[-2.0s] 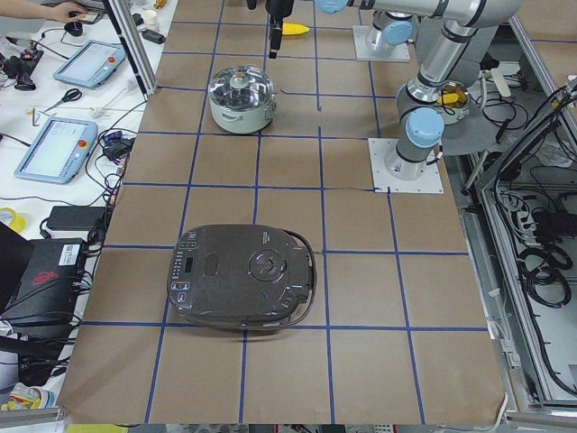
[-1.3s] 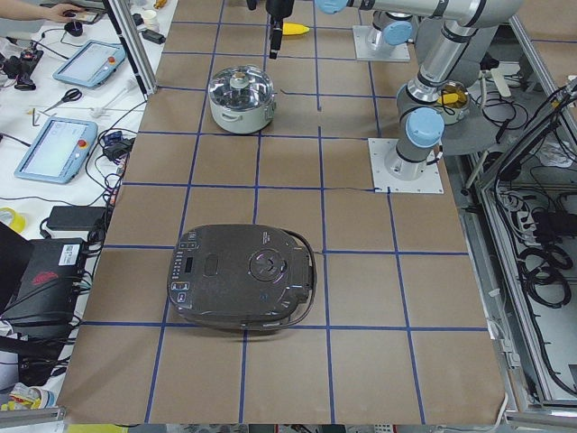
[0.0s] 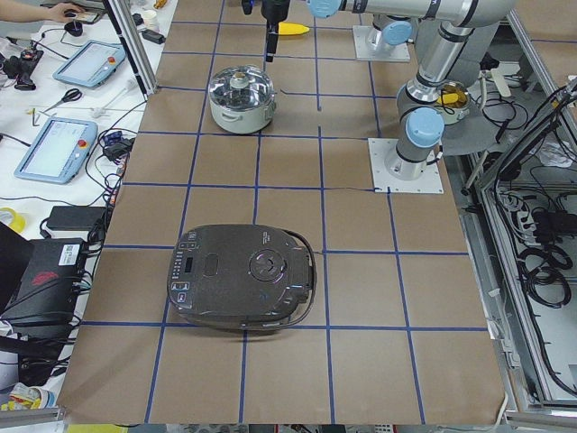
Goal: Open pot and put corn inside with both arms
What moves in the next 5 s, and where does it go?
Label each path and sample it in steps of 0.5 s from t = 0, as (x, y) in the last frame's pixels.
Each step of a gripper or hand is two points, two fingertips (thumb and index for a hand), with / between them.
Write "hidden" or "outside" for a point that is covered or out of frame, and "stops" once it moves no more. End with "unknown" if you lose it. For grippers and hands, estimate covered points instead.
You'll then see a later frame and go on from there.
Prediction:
left gripper: (270, 62)/(271, 55) (268, 64)/(270, 57) (269, 61)/(271, 54) (259, 66)/(261, 58) (245, 73)/(246, 65) (237, 78)/(238, 71) (236, 82)/(237, 74) (235, 86)/(236, 78) stops
human hand: (75, 20)/(85, 11) (76, 20)/(86, 12) (68, 23)/(80, 15) (67, 22)/(79, 15) (69, 20)/(80, 14) (63, 22)/(73, 17) (47, 31)/(58, 24) (31, 40)/(42, 32) (25, 43)/(35, 35) stops

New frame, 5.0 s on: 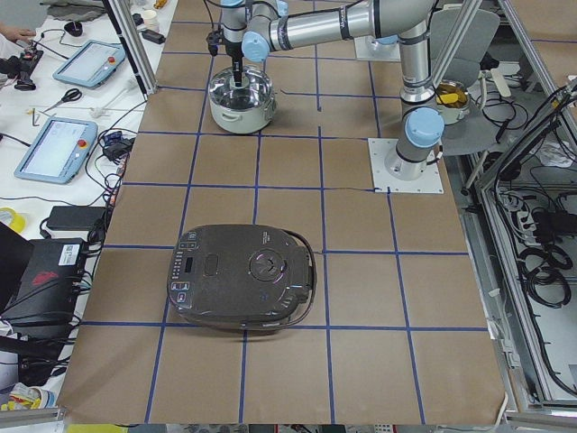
glass pot lid: (241, 87) (242, 86) (240, 80) (235, 87) (230, 115) (238, 146) (245, 177) (248, 179) (250, 182) stops
yellow corn cob: hidden hidden hidden (290, 29) hidden hidden (276, 21) (259, 26) (246, 35) (243, 53) (241, 71)
left gripper: (238, 87)/(239, 79) (240, 85)/(240, 79) (238, 78)/(238, 72) (233, 84)/(233, 79) (227, 112)/(227, 106) (234, 144)/(234, 138) (241, 176)/(241, 170) (243, 179)/(243, 172) (245, 181)/(245, 175) (246, 183)/(246, 176) (247, 185)/(247, 178)
right gripper: outside outside outside outside (284, 32)/(284, 25) (279, 28)/(279, 22) (273, 25)/(273, 19) (256, 31)/(256, 24) (243, 39)/(243, 32) (240, 57)/(240, 50) (238, 75)/(238, 67)

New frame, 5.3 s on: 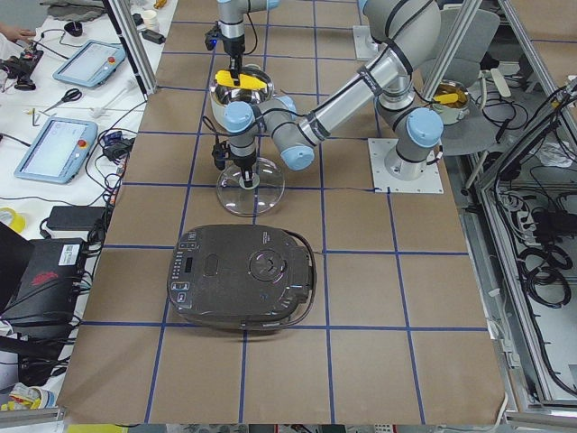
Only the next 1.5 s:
yellow corn cob: (240, 81) (240, 85) (241, 89) (242, 93)
left gripper: (248, 187)/(248, 179) (250, 174)/(250, 166) (251, 162)/(251, 153) (252, 152)/(252, 142)
right gripper: (236, 85)/(236, 78) (241, 66)/(242, 59) (246, 48)/(247, 40) (251, 32)/(252, 24)

